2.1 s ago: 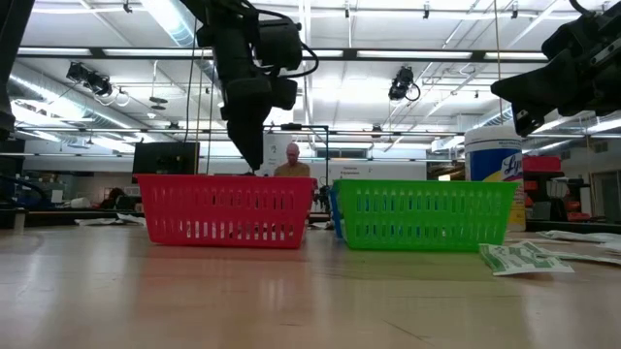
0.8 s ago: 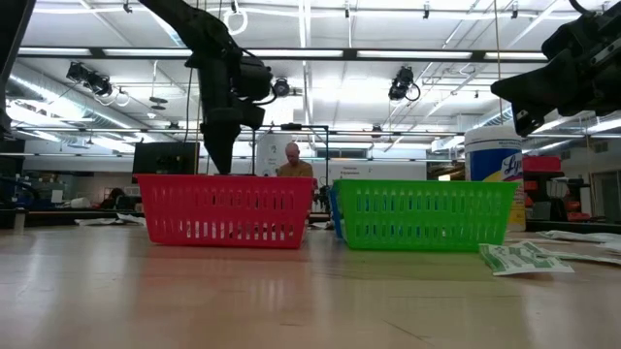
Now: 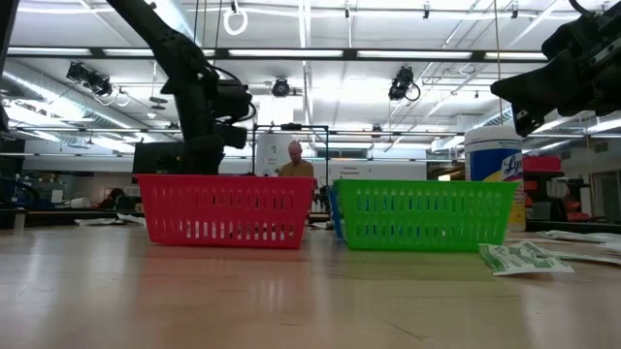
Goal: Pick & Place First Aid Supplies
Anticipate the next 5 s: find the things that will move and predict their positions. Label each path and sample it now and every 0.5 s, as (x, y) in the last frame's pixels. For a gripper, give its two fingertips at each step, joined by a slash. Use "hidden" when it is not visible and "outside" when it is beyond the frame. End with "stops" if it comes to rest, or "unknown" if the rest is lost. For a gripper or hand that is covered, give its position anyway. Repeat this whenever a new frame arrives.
robot's left gripper: (215, 199)/(216, 198) (218, 200)/(220, 200) (217, 212)/(218, 212) (217, 212)/(219, 213) (218, 210)/(220, 213) (215, 222)/(218, 227) (217, 220)/(222, 226) (219, 220)/(222, 227) (220, 219)/(224, 225) (223, 218)/(226, 222) (228, 214)/(230, 217)

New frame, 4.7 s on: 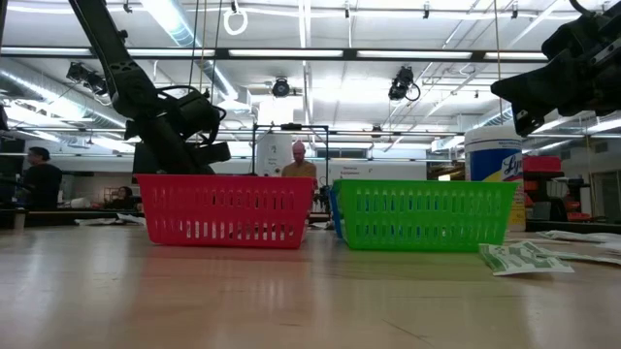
robot's left gripper: (223, 218)/(226, 221) (228, 216)/(229, 219) (227, 217)/(228, 221) (228, 213)/(231, 215) (227, 220)/(229, 223) (225, 226)/(225, 229) (224, 227)/(224, 229) (223, 221)/(224, 224) (220, 208)/(222, 210) (230, 182)/(232, 183) (243, 172)/(242, 172)

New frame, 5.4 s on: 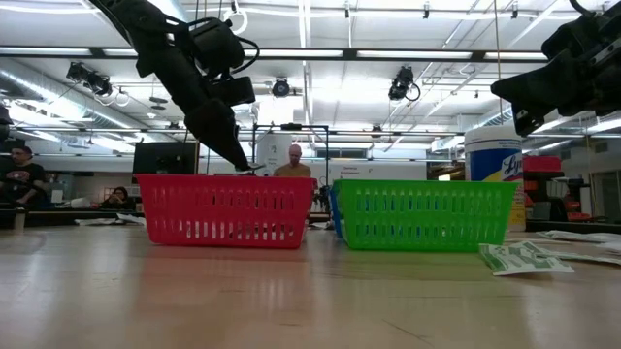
robot's left gripper: (249, 168)/(247, 168) (252, 165)/(248, 164) (251, 184)/(245, 183) (255, 182)/(251, 181) (256, 178)/(250, 176) (264, 133)/(265, 128) (254, 130)/(260, 128) (244, 143)/(247, 144) (246, 158)/(242, 163) (244, 164)/(244, 164) (244, 185)/(239, 185)

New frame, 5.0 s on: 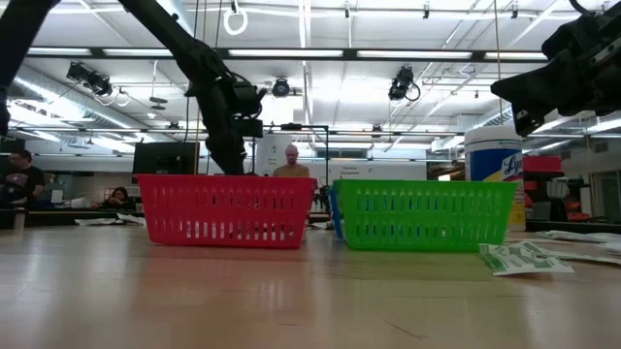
robot's left gripper: (244, 185)/(239, 185) (246, 194)/(240, 193) (258, 181)/(254, 180) (256, 204)/(249, 205) (255, 213)/(248, 215) (254, 221)/(247, 223) (251, 224)/(244, 227) (249, 225)/(244, 227) (250, 225)/(245, 227) (249, 225)/(245, 227) (246, 218)/(243, 220)

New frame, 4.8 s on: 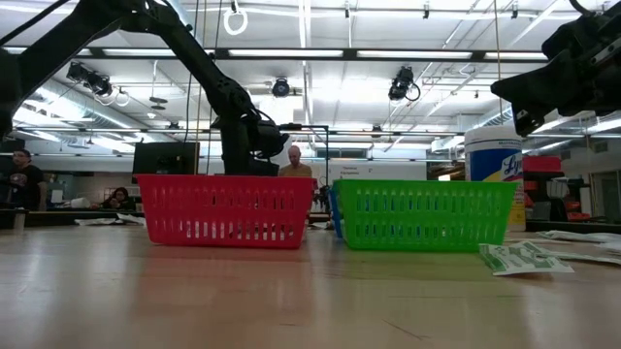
white wrapped bandage: hidden hidden (269, 172) (279, 166) (287, 162) (270, 166) (260, 174) hidden hidden hidden hidden
robot's left gripper: (246, 223)/(243, 225) (249, 202)/(247, 204) (264, 171)/(263, 173) (286, 163)/(281, 164) (285, 163)/(274, 162) (267, 167)/(261, 162) (250, 186)/(242, 180) (247, 197)/(238, 192) (257, 192)/(245, 185) (246, 144)/(245, 133) (215, 154)/(223, 152)

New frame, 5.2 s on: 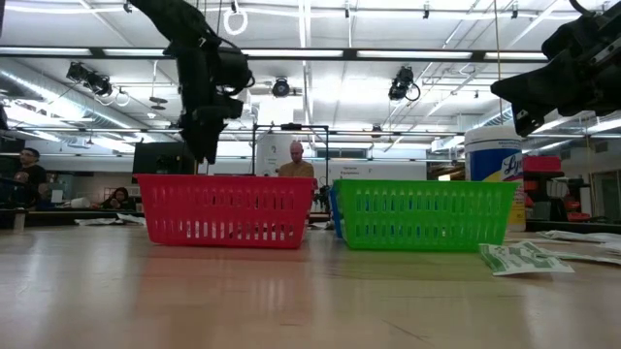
robot's left gripper: (201, 163)/(211, 164) (168, 182)/(179, 184) (151, 201)/(164, 204) (168, 206)/(180, 209) (164, 217)/(171, 222) (165, 222)/(171, 225) (167, 224)/(171, 225) (167, 223)/(170, 224) (173, 209)/(178, 210) (181, 208)/(184, 210) (178, 217)/(182, 219)

